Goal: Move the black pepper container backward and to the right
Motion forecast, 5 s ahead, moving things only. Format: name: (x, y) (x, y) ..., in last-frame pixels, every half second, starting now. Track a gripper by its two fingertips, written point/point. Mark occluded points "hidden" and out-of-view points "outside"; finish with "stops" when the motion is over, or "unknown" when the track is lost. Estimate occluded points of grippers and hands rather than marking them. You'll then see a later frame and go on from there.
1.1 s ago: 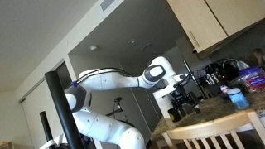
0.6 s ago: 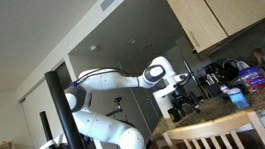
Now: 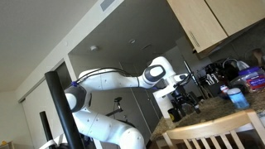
black robot gripper: (184, 116)/(198, 113) (184, 114)/(197, 111) (176, 95)/(186, 93) (174, 90)/(183, 88) (172, 98)/(181, 96) (170, 98)/(179, 96) (171, 98)/(180, 97) (173, 99)/(181, 97) (175, 99)/(182, 97) (177, 99)/(184, 98) (181, 99)/(186, 98)

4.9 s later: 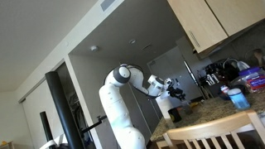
clear pepper container with black cap: (185, 105) (185, 105) (185, 105) (187, 106) (190, 96) (195, 84) (202, 94) (208, 100) (213, 104) stops
black robot gripper: (181, 99)/(185, 98) (182, 99)/(186, 98) (183, 99)/(187, 98) (185, 100)/(187, 98) (187, 90)/(189, 89) (189, 77)/(192, 76) (197, 86)/(199, 84) (203, 92)/(206, 89) (206, 93)/(209, 91) (201, 86)/(205, 83) (196, 78)/(200, 76)

